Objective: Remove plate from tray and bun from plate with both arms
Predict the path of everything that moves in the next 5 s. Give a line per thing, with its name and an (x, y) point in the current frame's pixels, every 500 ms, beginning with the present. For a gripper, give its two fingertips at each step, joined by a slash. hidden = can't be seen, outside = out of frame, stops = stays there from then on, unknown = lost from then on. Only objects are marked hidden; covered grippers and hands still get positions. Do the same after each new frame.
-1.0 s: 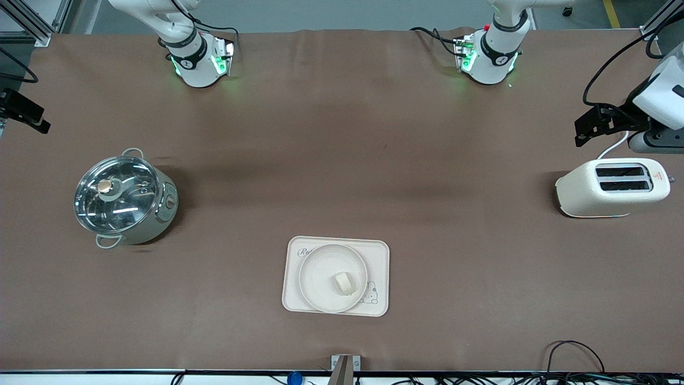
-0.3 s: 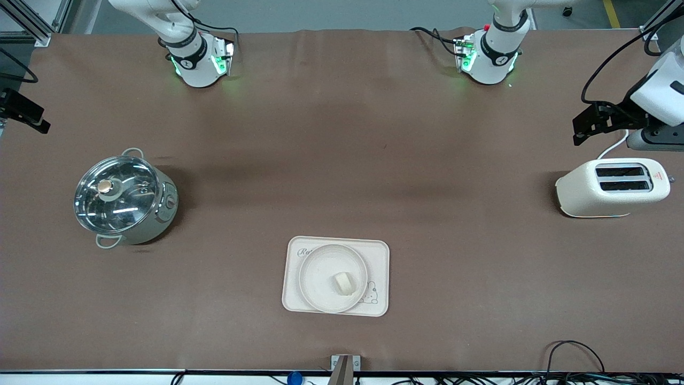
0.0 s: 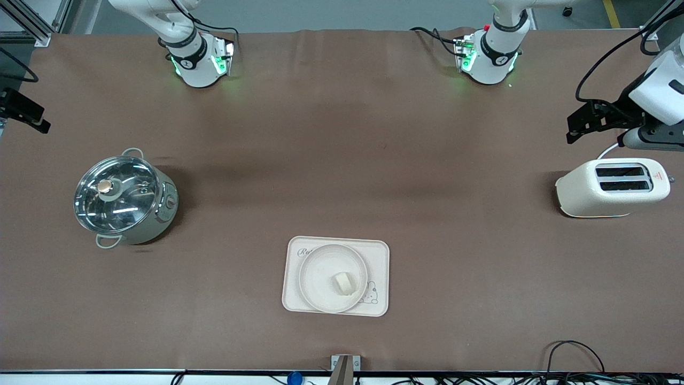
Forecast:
round cream plate: (333, 278) (333, 278) (333, 278) (333, 278) (333, 278) (333, 280) (338, 271) (343, 245) (344, 214) (345, 195) (345, 195)
small white bun: (344, 283) (344, 283) (344, 283) (344, 283) (344, 283) (344, 285) (349, 276) (354, 250) (356, 218) (357, 199) (357, 199)
robot's left gripper: (570, 140)/(617, 143) (566, 135)/(612, 138) (571, 135)/(617, 138) (572, 135)/(618, 137) (571, 136)/(617, 138) (570, 140)/(615, 142) (568, 140)/(614, 142) (554, 140)/(599, 141) (516, 151)/(558, 146) (457, 181)/(491, 170) (379, 199)/(403, 180)
robot's right gripper: outside/(46, 129) (61, 166)/(101, 164) (211, 235)/(241, 242) (289, 251)/(315, 258) (298, 266)/(313, 271) (302, 273)/(304, 273) (309, 268)/(310, 268) (306, 231)/(307, 231) (314, 195)/(315, 195) (311, 192)/(322, 193) (274, 220)/(301, 224)

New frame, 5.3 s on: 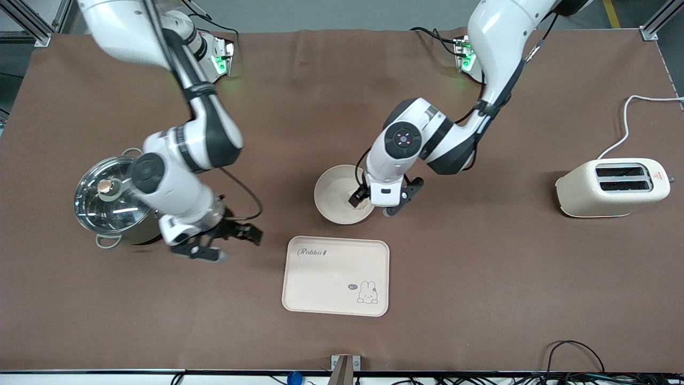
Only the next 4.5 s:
small white bun: (357, 199) hidden hidden (376, 216) hidden hidden (483, 248) stops
robot's left gripper: (357, 200)/(377, 180) (349, 199)/(364, 180) (349, 200)/(358, 189) (353, 205)/(357, 199) (425, 233)/(429, 225) (472, 248)/(477, 241) (473, 255)/(487, 237) (509, 244)/(539, 226) (578, 173)/(626, 167) (577, 117)/(627, 117)
robot's right gripper: (229, 237)/(258, 242) (123, 219)/(157, 225) (32, 163)/(72, 172) (25, 148)/(69, 158) (34, 144)/(80, 149) (32, 145)/(78, 149) (22, 144)/(68, 150) (20, 144)/(66, 150) (21, 146)/(67, 148) (25, 148)/(71, 149)

